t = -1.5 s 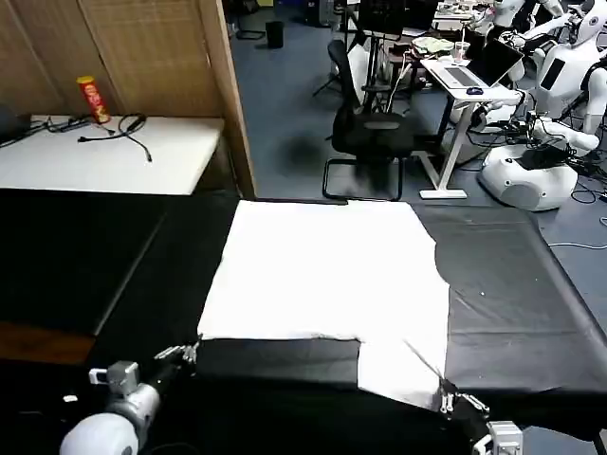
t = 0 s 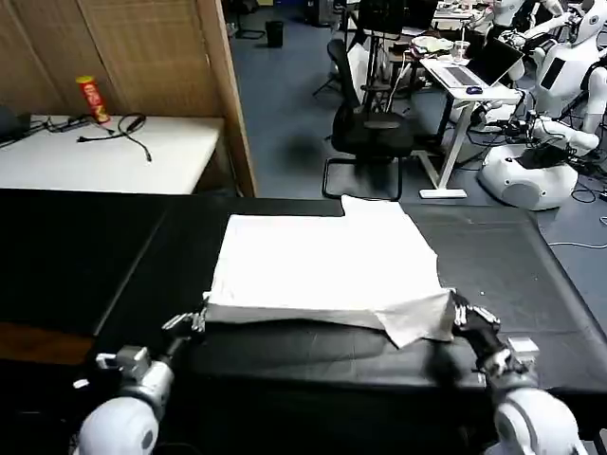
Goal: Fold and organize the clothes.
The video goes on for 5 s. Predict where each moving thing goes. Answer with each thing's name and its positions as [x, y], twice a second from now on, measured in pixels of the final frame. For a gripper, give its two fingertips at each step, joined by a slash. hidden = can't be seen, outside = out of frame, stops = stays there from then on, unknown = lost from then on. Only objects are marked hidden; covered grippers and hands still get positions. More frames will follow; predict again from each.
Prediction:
white T-shirt: [332, 269] [331, 268] [329, 267] [328, 266] [327, 276] [326, 286] [324, 296] stops
left gripper: [204, 305]/[207, 303] [197, 305]/[211, 305] [189, 305]/[216, 307] [182, 305]/[221, 308] [182, 323]/[210, 325] [182, 341]/[198, 342] [182, 358]/[187, 358] [157, 328]/[199, 329] [178, 251]/[211, 253] [203, 239]/[226, 241] [221, 242]/[228, 243]
right gripper: [450, 294]/[453, 293] [441, 300]/[454, 298] [432, 307]/[455, 303] [424, 314]/[456, 308] [431, 328]/[455, 324] [438, 342]/[453, 340] [446, 355]/[451, 355] [431, 319]/[469, 310] [418, 245]/[449, 237] [391, 226]/[404, 222] [387, 227]/[394, 224]

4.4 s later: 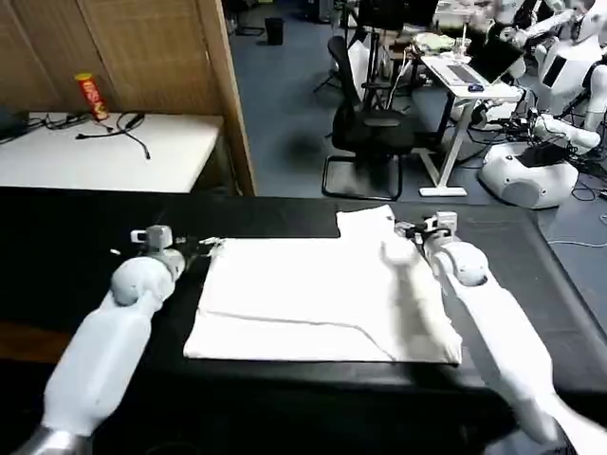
white T-shirt: [324, 296] [324, 296] [324, 296] [324, 296] [323, 298] [323, 309] [324, 318] [324, 319] [324, 319] [324, 319] [321, 315]
left gripper: [197, 238]/[226, 241] [221, 242]/[228, 243] [223, 242]/[226, 242] [220, 240]/[223, 241] [209, 249]/[212, 249] [199, 276]/[201, 277] [193, 296]/[203, 298] [184, 302]/[212, 307] [185, 289]/[220, 290] [201, 287]/[215, 288] [197, 282]/[209, 282]
right gripper: [393, 226]/[407, 222] [386, 227]/[394, 222] [389, 230]/[393, 227] [395, 228]/[398, 226] [407, 230]/[411, 228] [425, 260]/[429, 258] [430, 293]/[439, 288] [425, 300]/[447, 289] [417, 278]/[450, 271] [410, 273]/[427, 269] [409, 272]/[423, 270]

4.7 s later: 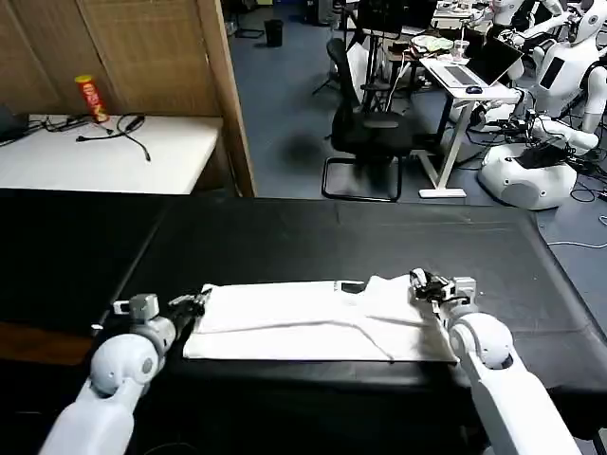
white T-shirt: [324, 319] [319, 312] [315, 305] [309, 305] [278, 303] [248, 300] [231, 299] [258, 299] [269, 300] stops
left gripper: [207, 290]/[211, 290] [191, 277]/[207, 277] [179, 273]/[207, 273] [178, 294]/[209, 293] [156, 287]/[178, 287] [135, 280]/[146, 280] [138, 276]/[141, 276] [234, 281]/[238, 281] [292, 286]/[299, 285] [298, 282]/[317, 280] [270, 274]/[304, 273]
right gripper: [411, 275]/[416, 272] [409, 270]/[427, 268] [407, 266]/[437, 264] [407, 265]/[440, 261] [406, 264]/[440, 260] [405, 263]/[440, 260] [407, 263]/[443, 260] [419, 270]/[456, 268] [421, 275]/[459, 274] [399, 279]/[434, 275] [359, 282]/[391, 272]

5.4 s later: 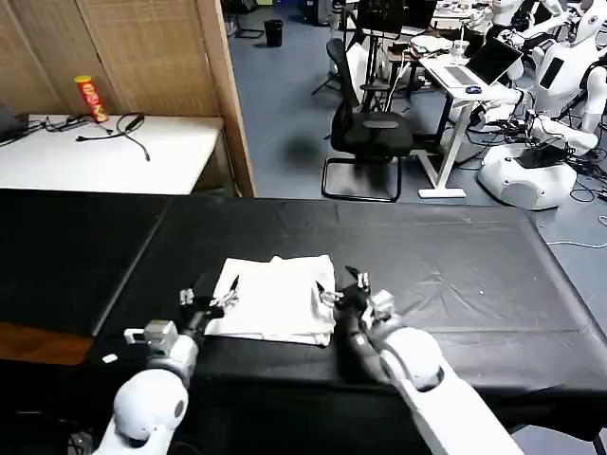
white T-shirt: [273, 300] [273, 300] [252, 297] [230, 294] [209, 291] [218, 295] [226, 299] [235, 303] [263, 300] [291, 296] [308, 294]
left gripper: [202, 276]/[238, 276] [201, 282]/[234, 281] [184, 283]/[207, 283] [167, 284]/[181, 285] [150, 284]/[154, 287] [180, 282]/[196, 285] [209, 279]/[238, 282] [239, 276]/[280, 280] [216, 282]/[257, 287] [194, 288]/[235, 294] [174, 303]/[217, 307]
right gripper: [317, 282]/[346, 266] [319, 267]/[348, 258] [331, 265]/[362, 257] [343, 264]/[376, 257] [355, 262]/[390, 256] [338, 278]/[371, 272] [321, 295]/[351, 288] [304, 312]/[332, 303] [329, 302]/[356, 293] [353, 291]/[379, 283] [374, 297]/[404, 288]

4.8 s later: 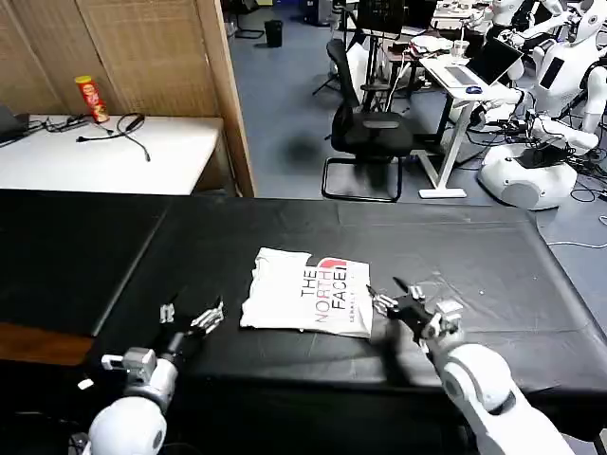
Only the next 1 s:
left gripper: [180, 292]/[221, 298] [165, 319]/[210, 322] [156, 351]/[202, 349]
right gripper: [367, 285]/[394, 277] [385, 314]/[420, 305] [395, 352]/[437, 344]

